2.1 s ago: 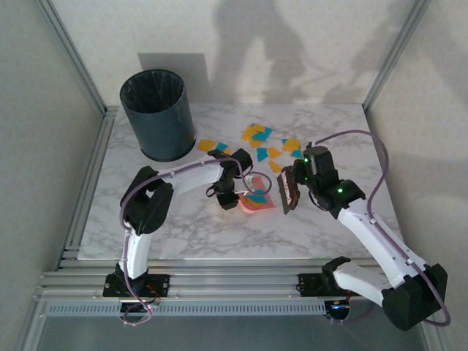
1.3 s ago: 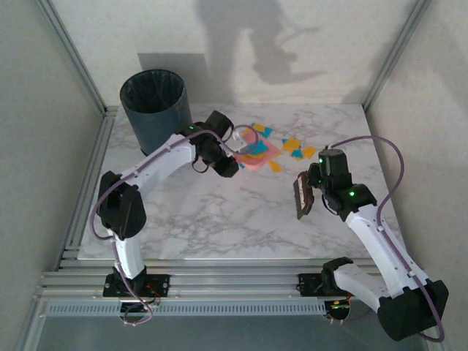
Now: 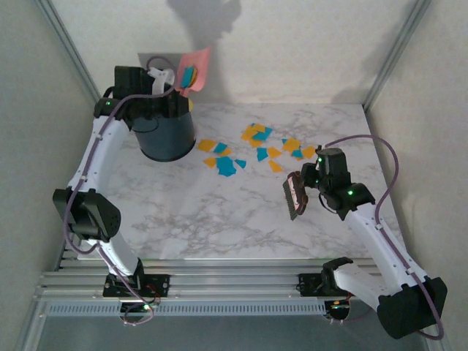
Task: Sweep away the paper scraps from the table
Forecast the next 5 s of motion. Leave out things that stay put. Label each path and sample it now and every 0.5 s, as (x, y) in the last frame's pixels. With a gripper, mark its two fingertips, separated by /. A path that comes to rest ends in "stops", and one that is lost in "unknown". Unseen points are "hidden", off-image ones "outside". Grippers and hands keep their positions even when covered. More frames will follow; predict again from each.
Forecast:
pink dustpan: (190, 73) (184, 70) (179, 67) (175, 68) (170, 71) (165, 72) (162, 74) (163, 71) (169, 62) (205, 89) (230, 148)
brown hand brush: (296, 194) (296, 194) (296, 194) (296, 195) (296, 195) (296, 195) (297, 196) (297, 196) (296, 196) (292, 190) (292, 165)
robot's left gripper: (188, 105)/(192, 105) (186, 102)/(189, 101) (185, 94)/(187, 92) (185, 95)/(186, 92) (184, 98)/(184, 94) (181, 96)/(180, 91) (180, 97)/(178, 92) (179, 96)/(177, 91) (176, 89)/(179, 86) (200, 119)/(206, 120) (208, 169)/(213, 173)
robot's right gripper: (307, 169)/(314, 170) (307, 169)/(313, 170) (307, 169)/(314, 171) (307, 169)/(314, 171) (307, 169)/(314, 171) (307, 170)/(314, 171) (307, 171)/(314, 172) (307, 171)/(314, 172) (307, 170)/(314, 172) (304, 165)/(310, 167) (310, 142)/(316, 145)

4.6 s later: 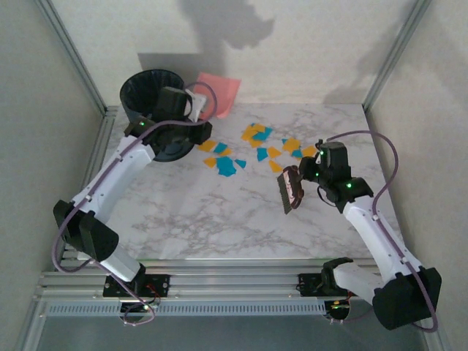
pink dustpan: (214, 97) (231, 152) (235, 172) (238, 179) (241, 187) (243, 193) (244, 197) (243, 200) (244, 200) (246, 198) (249, 201)
brown hand brush: (292, 188) (290, 162) (279, 151) (284, 160) (294, 163) (296, 148) (294, 142) (295, 149) (297, 159) (301, 161) (319, 173)
blue paper scrap: (262, 154) (262, 154) (262, 154) (266, 158) (277, 169) (279, 171) (279, 171) (280, 176) (281, 188) (284, 199) (284, 199)
orange paper scrap: (275, 166) (275, 166) (275, 166) hidden hidden (293, 179) (293, 179) (294, 181) (295, 187) (297, 193) (297, 193)
orange paper scrap: (274, 152) (274, 152) hidden hidden hidden hidden (292, 166) (295, 168) (299, 172) (298, 176) (298, 176)
large orange paper scrap: (291, 145) (291, 145) (291, 145) (291, 145) (291, 145) (291, 145) hidden hidden hidden hidden (296, 162)
blue paper scrap: (297, 153) hidden (297, 153) (297, 153) (297, 153) hidden (297, 153) (300, 157) (306, 166) stops
robot's left gripper: (203, 127)/(209, 129) (208, 173)/(213, 177) (209, 187)/(212, 192) (211, 190)/(214, 195) (213, 196)/(215, 201) (215, 202)/(217, 208) (217, 203)/(219, 208) (217, 207)/(218, 213) (218, 205)/(220, 210) (220, 203)/(222, 209) (224, 203)/(226, 208)
robot's right gripper: (304, 163)/(311, 165) (309, 138)/(314, 141) (298, 131)/(302, 135) (305, 141)/(309, 145) (315, 153)/(320, 157) (321, 129)/(325, 134) (316, 126)/(319, 130) (321, 134)/(325, 138) (318, 147)/(323, 152) (320, 137)/(325, 141) (330, 149)/(337, 151)

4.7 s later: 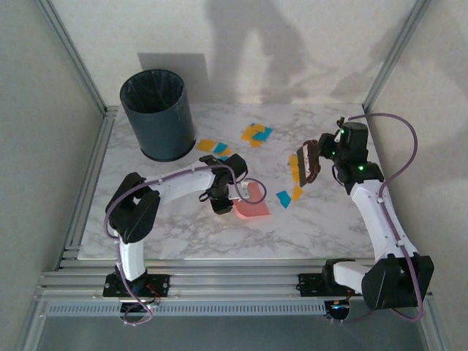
brown hand brush: (309, 162) (325, 181) (320, 192) (303, 192) (284, 191) (277, 189) (295, 181) (321, 169) (323, 156) (318, 152) (309, 154)
blue paper scrap: (284, 199) (284, 199) (284, 199) (282, 199) (273, 202) (263, 204) (258, 201) stops
orange paper scrap: (297, 193) (297, 193) (297, 193) (290, 194) (275, 196) (263, 197) (257, 193) stops
orange paper scrap: (298, 176) (298, 176) (298, 176) hidden hidden hidden (287, 171) (287, 171) (287, 171) (287, 171) (282, 175)
robot's right gripper: (324, 139)/(331, 141) (331, 154)/(338, 155) (318, 165)/(325, 165) (299, 167)/(306, 167) (279, 165)/(286, 165) (275, 166)/(282, 166) (300, 158)/(307, 159) (331, 144)/(338, 146) (328, 128)/(335, 129) (317, 124)/(323, 124) (307, 129)/(313, 129)

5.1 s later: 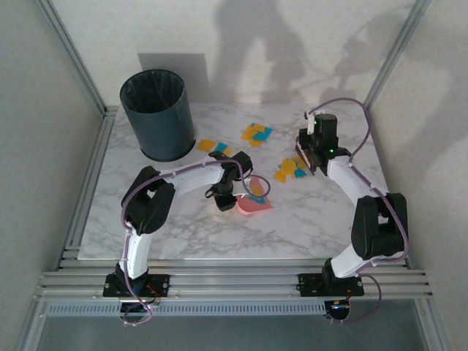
brown hand brush: (307, 154) (293, 165) (283, 175) (278, 179) (285, 179) (292, 178) (292, 181) (279, 184) (271, 183) (266, 182) (273, 179)
orange paper scrap: (256, 191) (257, 189) (258, 189) (257, 192) (255, 193) (254, 195) (251, 197) (250, 197) (248, 199) (245, 201) (244, 202)
orange paper scrap: (281, 175) (273, 184) (266, 185) (263, 184) (261, 186) (260, 187) (257, 189) (254, 189) (254, 192) stops
large orange paper scrap: (288, 167) (276, 176) (267, 181) (263, 181) (262, 183) (261, 185) (258, 187) (255, 187) (255, 188) stops
blue paper scrap: (299, 173) (287, 184) (280, 192) (273, 193) (272, 195) (271, 196) (268, 200) (268, 200) (261, 202) (255, 204) (253, 204)
orange paper scrap: (299, 163) (287, 174) hidden hidden hidden (282, 187) (284, 189) (274, 194) (268, 196) (264, 198) (265, 198)
blue paper scrap: hidden hidden hidden hidden hidden (276, 178) (274, 183) (264, 183) (259, 185) (255, 187) (254, 187)
robot's right gripper: (305, 132)/(311, 131) (290, 143)/(296, 141) (281, 153)/(288, 151) (277, 156)/(283, 155) (284, 152)/(291, 151) (291, 149)/(298, 149) (290, 154)/(297, 154) (274, 159)/(281, 158) (263, 160)/(270, 159) (265, 158)/(272, 157) (274, 154)/(281, 154)

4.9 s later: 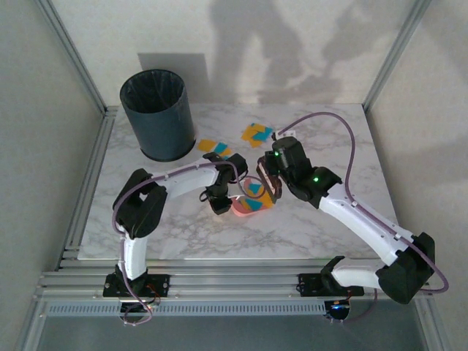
pink dustpan: (246, 197) (242, 196) (241, 199) (239, 201) (238, 203) (238, 203) (239, 202) (240, 198) (243, 190) (249, 163) (247, 128)
brown hand brush: (270, 178) (285, 184) (279, 186) (273, 189) (266, 192) (258, 193) (262, 191) (279, 184) (296, 189) (300, 191) (299, 192)
orange paper scrap: (244, 202) (243, 201) (241, 204) (240, 206) (237, 209) (233, 210) (233, 209) (234, 206) (239, 198) (245, 171) (242, 138)
orange paper scrap: (253, 195) (249, 192) (248, 194) (247, 196) (245, 198) (241, 201) (241, 200) (241, 197) (244, 189) (250, 163) (247, 129)
large orange paper scrap: (253, 190) (249, 189) (247, 190) (246, 192) (245, 193) (244, 192) (244, 192) (245, 189) (248, 181) (253, 152) (250, 117)
blue paper scrap: (254, 205) (252, 203) (251, 205) (249, 207) (247, 209) (243, 211) (242, 210) (244, 206) (250, 197) (257, 169) (255, 134)
orange paper scrap: (265, 199) (264, 195) (262, 197) (260, 198) (257, 201) (251, 205) (251, 204) (250, 198) (255, 189) (261, 159) (259, 124)
blue paper scrap: (254, 188) (251, 185) (248, 187) (245, 189) (243, 191) hidden hidden hidden (241, 178) (244, 153) (238, 121)
robot's left gripper: (217, 205)/(220, 210) (214, 203)/(216, 209) (207, 210)/(210, 215) (207, 211)/(209, 216) (209, 212)/(212, 217) (210, 211)/(212, 216) (211, 210)/(213, 215) (213, 207)/(215, 212) (220, 202)/(223, 207) (226, 182)/(230, 186) (226, 151)/(230, 155)
robot's right gripper: (271, 154)/(278, 153) (287, 154)/(294, 155) (286, 159)/(293, 160) (278, 164)/(285, 164) (265, 165)/(272, 165) (257, 166)/(264, 166) (263, 166)/(270, 166) (281, 159)/(289, 159) (307, 163)/(314, 165) stops

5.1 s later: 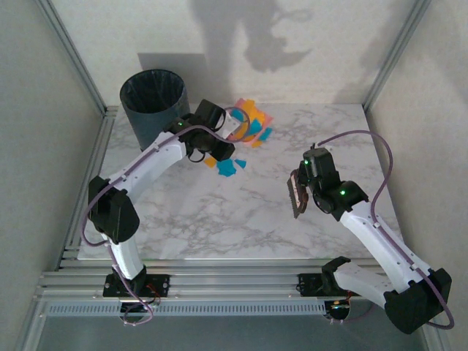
pink dustpan: (246, 121) (235, 101) (216, 92) (193, 79) (178, 69) (180, 68) (179, 66) (174, 66) (169, 67) (166, 67) (164, 58)
orange paper scrap: (241, 131) (229, 110) (211, 101) (191, 88) (175, 83) hidden hidden hidden hidden hidden hidden
orange paper scrap: (246, 122) (235, 101) (216, 91) (194, 78) (177, 70) hidden hidden hidden hidden hidden hidden
large orange paper scrap: (249, 110) (236, 88) (219, 78) (195, 64) (176, 57) (174, 59) (172, 60) hidden hidden hidden hidden
blue paper scrap: (254, 127) (241, 107) (223, 97) (202, 83) (182, 74) (177, 76) (174, 75) hidden hidden hidden hidden
orange paper scrap: (258, 117) (246, 96) (227, 85) (204, 70) (182, 60) (178, 61) hidden hidden hidden hidden hidden
blue paper scrap: (237, 115) (225, 94) (208, 85) (185, 73) (169, 68) (168, 69) (167, 71) hidden hidden hidden hidden
robot's left gripper: (225, 147)/(230, 151) (218, 130)/(223, 133) (205, 122)/(211, 124) (190, 112)/(195, 113) (182, 102)/(186, 101) (187, 98)/(189, 96) (189, 96)/(191, 92) (189, 93)/(190, 89) (187, 90)/(186, 85) (185, 89)/(183, 84) (183, 84)/(183, 79)

